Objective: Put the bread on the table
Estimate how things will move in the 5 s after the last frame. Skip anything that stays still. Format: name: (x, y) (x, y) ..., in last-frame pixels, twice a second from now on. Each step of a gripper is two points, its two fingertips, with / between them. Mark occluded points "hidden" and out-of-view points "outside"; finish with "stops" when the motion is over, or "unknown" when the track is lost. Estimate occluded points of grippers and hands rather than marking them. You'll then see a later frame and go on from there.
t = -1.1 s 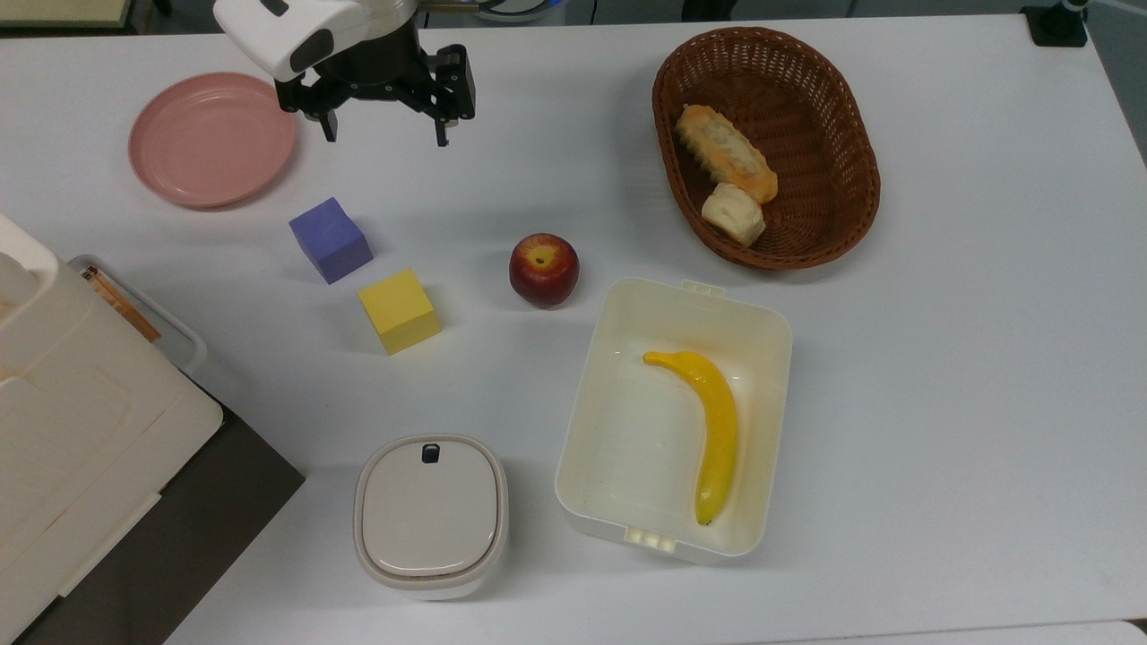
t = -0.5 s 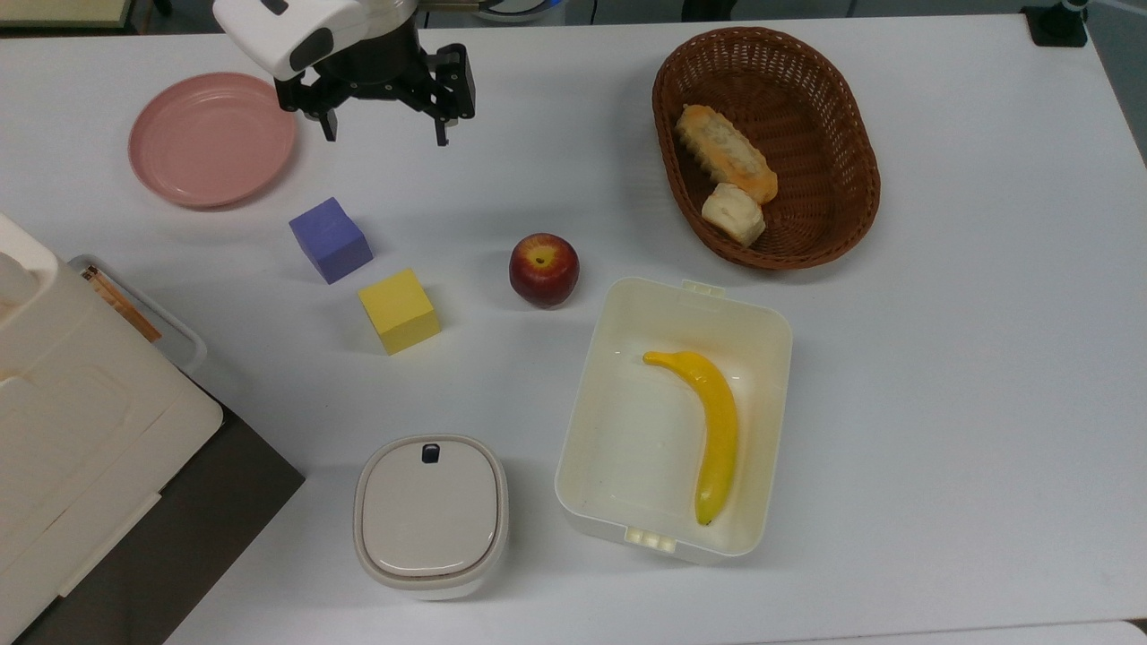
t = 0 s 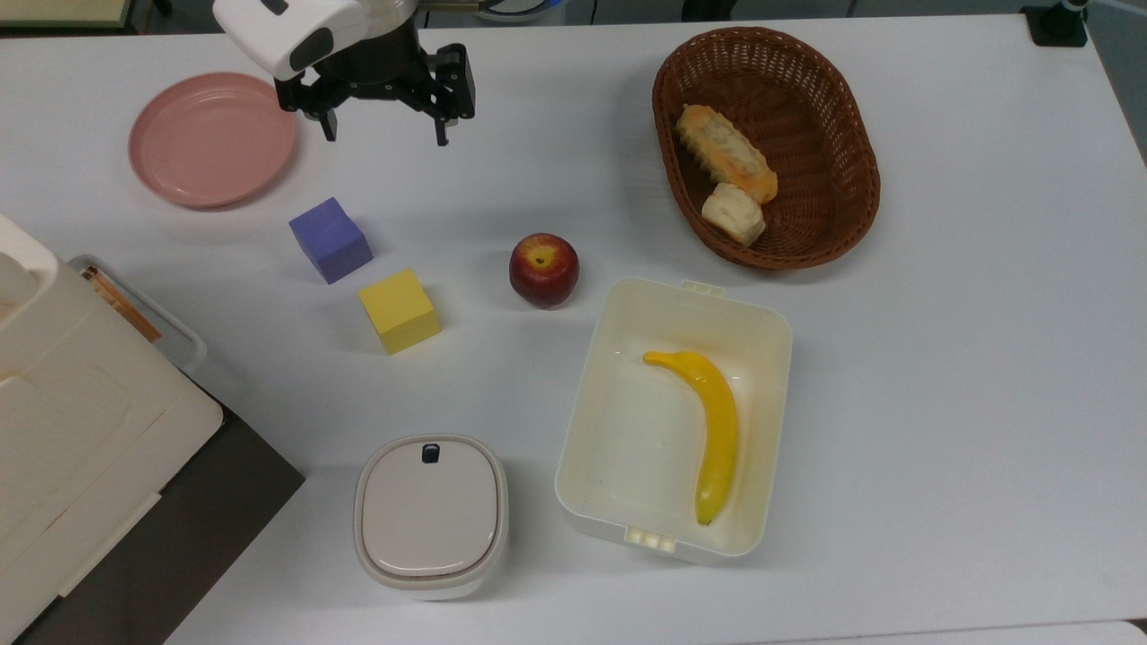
gripper: (337, 131)/(437, 136) (338, 132)/(439, 137) (342, 133)/(442, 137) (348, 135)/(448, 139) (368, 145)/(466, 146) (469, 167)/(561, 156) (589, 160)/(674, 137) (664, 183)/(738, 153) (685, 202)/(753, 169) (705, 225)/(763, 193) (728, 206)/(741, 200)

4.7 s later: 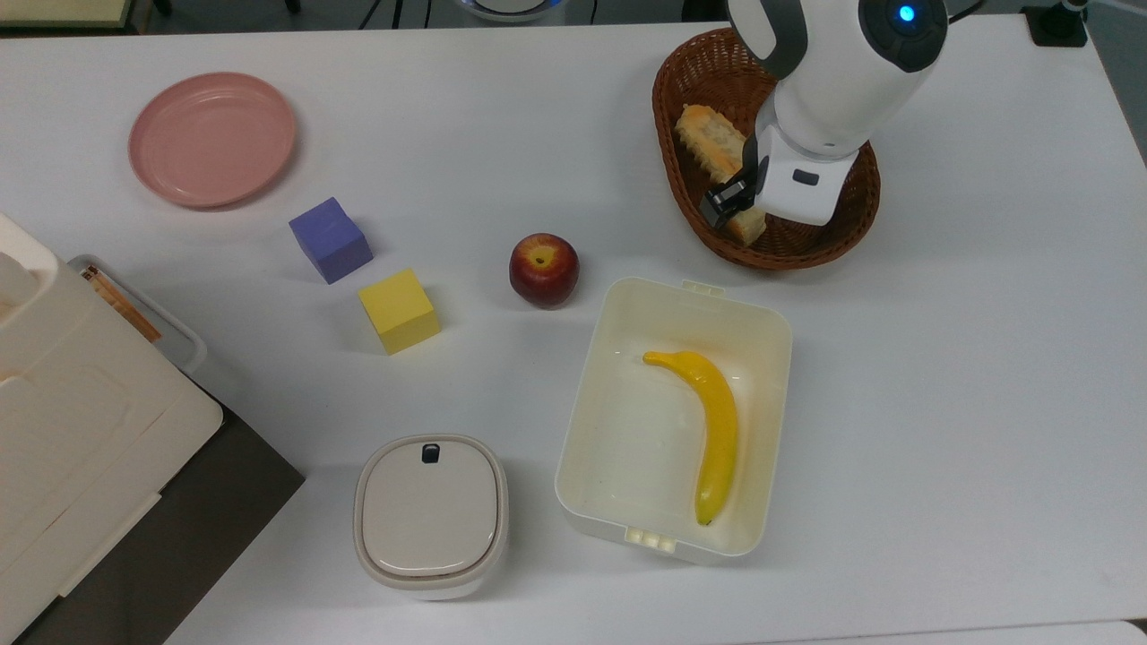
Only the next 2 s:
small pale bread roll: (737, 211) (729, 182) (618, 109) (487, 171) (507, 181)
gripper: (715, 223)/(756, 200) (724, 175)/(737, 169) (626, 82)/(638, 78) (451, 88)/(500, 81) (376, 83)/(471, 74)

